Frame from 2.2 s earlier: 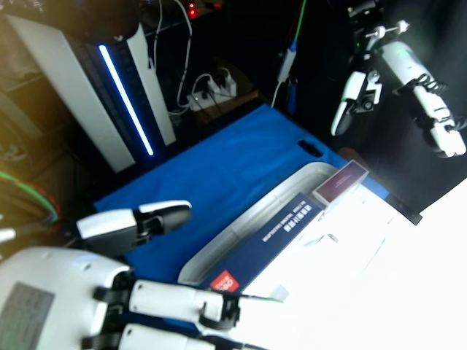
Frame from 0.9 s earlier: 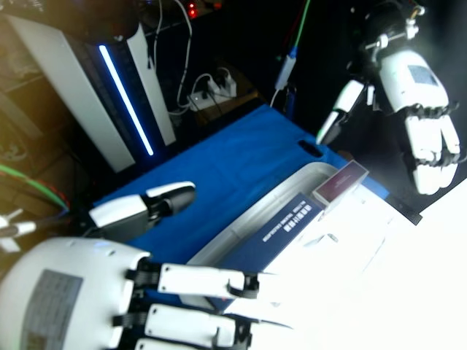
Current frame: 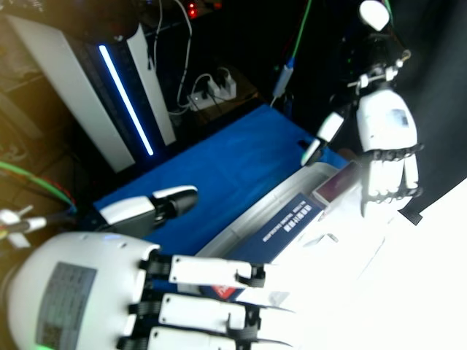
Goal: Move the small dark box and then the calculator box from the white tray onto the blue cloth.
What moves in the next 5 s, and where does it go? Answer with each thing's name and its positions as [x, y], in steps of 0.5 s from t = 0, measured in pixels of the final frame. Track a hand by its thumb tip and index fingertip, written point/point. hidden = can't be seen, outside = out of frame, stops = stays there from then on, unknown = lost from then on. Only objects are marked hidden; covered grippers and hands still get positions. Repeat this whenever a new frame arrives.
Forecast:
small dark maroon box: [341, 190] [341, 190] [331, 177] [320, 165] [309, 152] [289, 143] [270, 143] [263, 147] [260, 148] stops
left robot hand: [196, 195]/[301, 279] [198, 198]/[302, 276] [198, 200]/[301, 274] [199, 202]/[300, 272] [199, 203]/[299, 270] [201, 203]/[303, 262] [203, 201]/[305, 259] [205, 197]/[306, 257] [210, 196]/[311, 251] [215, 195]/[316, 245] [221, 200]/[321, 256]
right robot hand: [303, 164]/[367, 221] [306, 173]/[344, 214] [306, 160]/[337, 200] [306, 148]/[329, 185] [306, 135]/[321, 170] [284, 125]/[293, 156] [266, 127]/[273, 155] [255, 131]/[260, 159] [246, 127]/[258, 167] [237, 122]/[256, 176] [249, 124]/[286, 179]

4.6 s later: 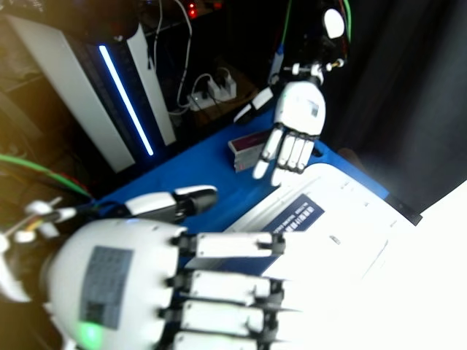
navy and white calculator box: [263, 256] [263, 256] [263, 256] [259, 253] [252, 249] [242, 239] [225, 208] [212, 194] [197, 191] [192, 195] [189, 200]
left robot hand: [216, 195]/[317, 244] [222, 202]/[322, 259] [228, 209]/[326, 275] [228, 226]/[312, 281] [225, 245]/[289, 281] [217, 232]/[280, 267] [202, 195]/[255, 222] [182, 172]/[231, 195] [172, 169]/[215, 191] [174, 174]/[213, 195] [179, 180]/[213, 200]
right robot hand: [235, 121]/[256, 177] [252, 124]/[294, 179] [269, 128]/[331, 181] [278, 130]/[348, 181] [281, 132]/[352, 180] [283, 137]/[354, 186] [288, 144]/[360, 193] [299, 148]/[374, 194] [303, 148]/[381, 193] [305, 148]/[383, 193] [306, 148]/[386, 192]

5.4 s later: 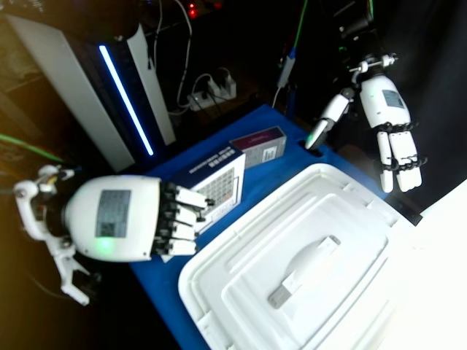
left robot hand: [182, 184]/[214, 204] [185, 187]/[219, 207] [188, 182]/[236, 196] [187, 165]/[253, 163] [181, 143]/[255, 131] [176, 136]/[245, 120] [170, 137]/[234, 125] [157, 129]/[219, 115] [134, 101]/[178, 61] [117, 73]/[127, 8] [107, 64]/[106, 1]
right robot hand: [307, 147]/[387, 191] [308, 148]/[387, 191] [308, 148]/[387, 191] [308, 148]/[386, 191] [308, 147]/[385, 189] [306, 143]/[382, 180] [310, 130]/[388, 160] [306, 101]/[391, 124] [296, 54]/[390, 64] [295, 34]/[390, 29] outside

